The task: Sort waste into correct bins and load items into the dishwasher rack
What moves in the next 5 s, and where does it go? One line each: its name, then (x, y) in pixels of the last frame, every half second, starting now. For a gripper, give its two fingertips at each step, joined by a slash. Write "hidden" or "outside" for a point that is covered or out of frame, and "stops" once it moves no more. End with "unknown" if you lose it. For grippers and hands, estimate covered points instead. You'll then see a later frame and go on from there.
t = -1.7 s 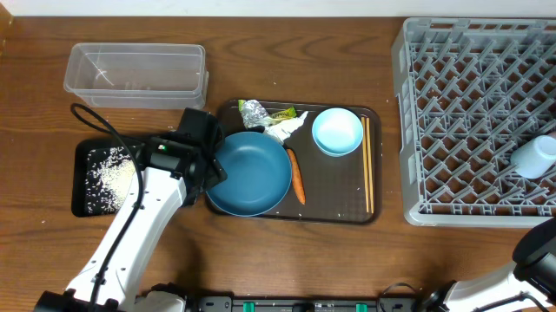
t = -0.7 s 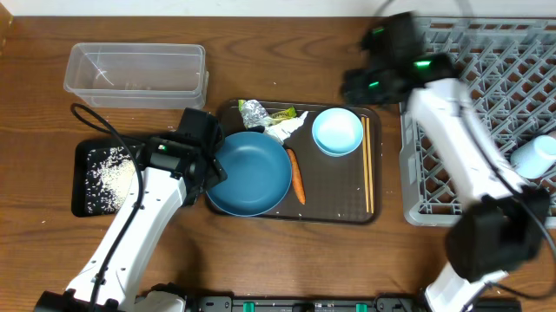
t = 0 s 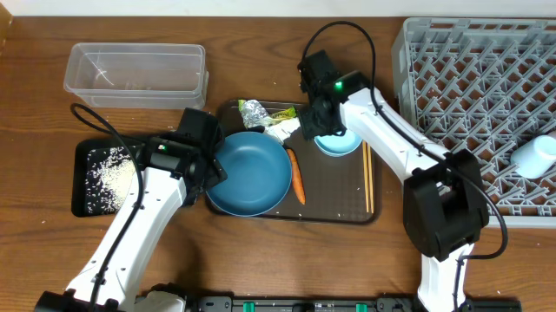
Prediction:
small light blue bowl: (337, 132) (341, 127) (345, 122) (361, 113) (431, 89) (500, 64) (540, 56) (542, 72) (554, 83) (548, 75) (539, 72)
robot's right gripper: (307, 130)/(328, 124) (312, 139)/(326, 135) (320, 144)/(322, 144) (341, 103)/(341, 103) (502, 34)/(502, 34) outside (525, 47)/(525, 47) (550, 58)/(552, 59) outside (554, 55)/(554, 55) (553, 62)/(553, 63)

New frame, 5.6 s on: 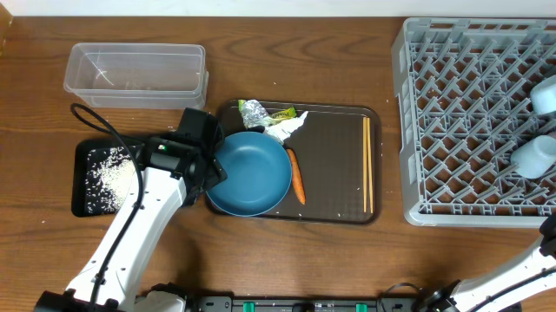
small light blue bowl: (550, 94) (533, 70) (529, 68) (525, 66) hidden hidden hidden hidden (526, 61) (523, 63) (529, 69)
robot's right gripper: outside outside outside (494, 47)/(516, 67) (490, 53)/(539, 60) (516, 73)/(529, 75) (516, 71)/(516, 71) (553, 48)/(553, 48) (524, 68)/(524, 68) (523, 67)/(523, 67) (537, 75)/(537, 75)

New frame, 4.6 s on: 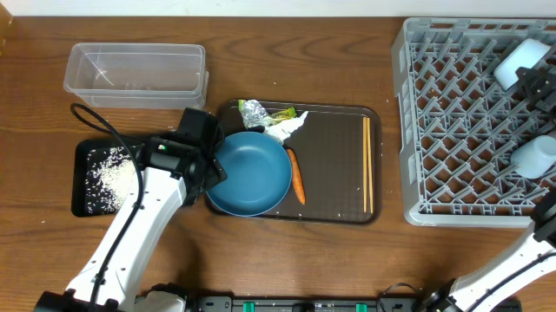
small light blue bowl: (522, 64) (530, 70) (531, 80) (531, 88) stops
robot's right gripper: (521, 70)/(521, 70) (544, 74)/(546, 75) outside outside (402, 36)/(401, 6) (320, 45)/(317, 38) (302, 99)/(337, 96) (306, 136)/(345, 127) (331, 148)/(359, 148) (340, 158)/(368, 159) (340, 161)/(366, 162)

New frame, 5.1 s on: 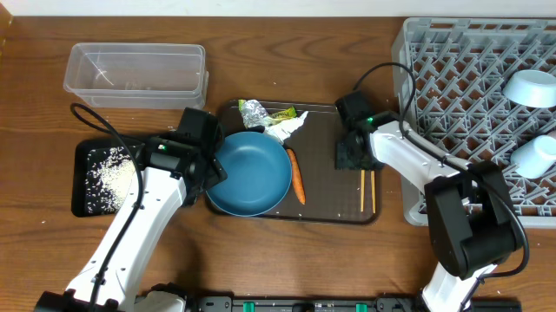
wooden chopstick: (362, 164) (354, 163) (407, 113) (446, 74) (430, 85) hidden hidden hidden hidden hidden hidden
robot's right gripper: (342, 161)/(364, 162) (353, 162)/(353, 162) (381, 105)/(381, 105) (451, 75)/(451, 75) (428, 82)/(430, 82) (406, 89)/(447, 92) (359, 114)/(392, 114) (353, 145)/(378, 147) (350, 148)/(374, 149) (350, 151)/(373, 153) (353, 154)/(370, 155)

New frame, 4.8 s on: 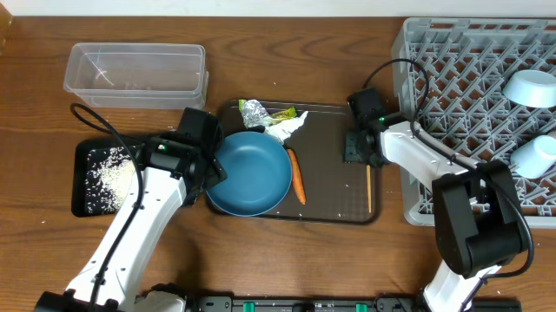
wooden chopstick: (368, 165) (363, 164) (401, 123) (440, 82) (427, 86) (421, 100) stops
robot's left gripper: (170, 195)/(209, 174) (170, 195)/(209, 174) (170, 195)/(209, 174) (170, 195)/(209, 174) (170, 195)/(209, 174) (170, 195)/(209, 174) (170, 195)/(209, 174) (170, 195)/(209, 174) (170, 194)/(209, 172) (187, 195)/(225, 172) (141, 206)/(167, 170)
robot's right gripper: (350, 153)/(374, 155) (362, 154)/(362, 154) (389, 84)/(389, 84) (452, 61)/(452, 61) (416, 73)/(443, 77) (442, 92)/(470, 101) (423, 161)/(466, 182) (418, 183)/(459, 208) stops

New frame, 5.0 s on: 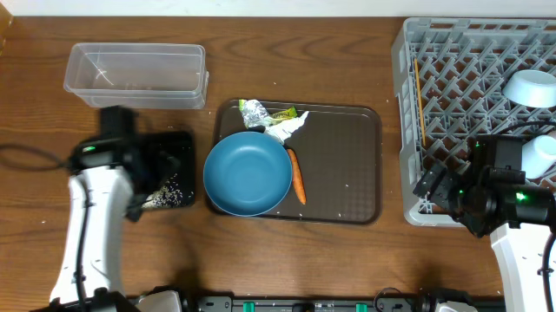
robot's left gripper: (141, 206)/(167, 170) (119, 218)/(137, 176) stops
robot's right gripper: (419, 183)/(458, 209) (418, 183)/(458, 209) (419, 183)/(458, 209) (432, 165)/(474, 190) (369, 153)/(400, 168) (296, 192)/(328, 180) (250, 218)/(278, 190) (244, 231)/(262, 201) (241, 218)/(249, 205) (241, 220)/(250, 205) (243, 220)/(250, 210)

